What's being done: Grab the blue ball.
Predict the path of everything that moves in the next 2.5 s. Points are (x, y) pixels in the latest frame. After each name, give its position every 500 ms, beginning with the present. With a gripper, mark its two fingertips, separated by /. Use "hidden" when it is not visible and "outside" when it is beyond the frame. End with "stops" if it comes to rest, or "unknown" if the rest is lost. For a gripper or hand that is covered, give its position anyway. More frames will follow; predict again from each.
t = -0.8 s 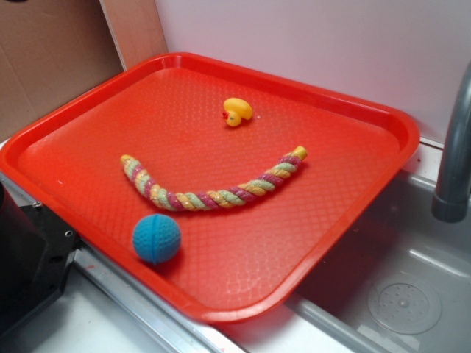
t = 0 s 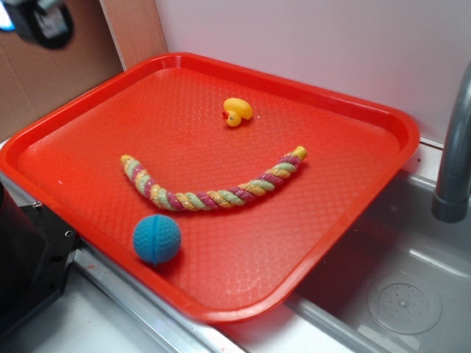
blue ball: (157, 239) (157, 239) (157, 239) (141, 180) (125, 121) (108, 62)
robot's right gripper: (17, 29)/(58, 39) (85, 128)/(137, 136) (139, 206)/(194, 223) (141, 253)/(183, 272) (131, 208)/(157, 223) (112, 83)/(135, 90)

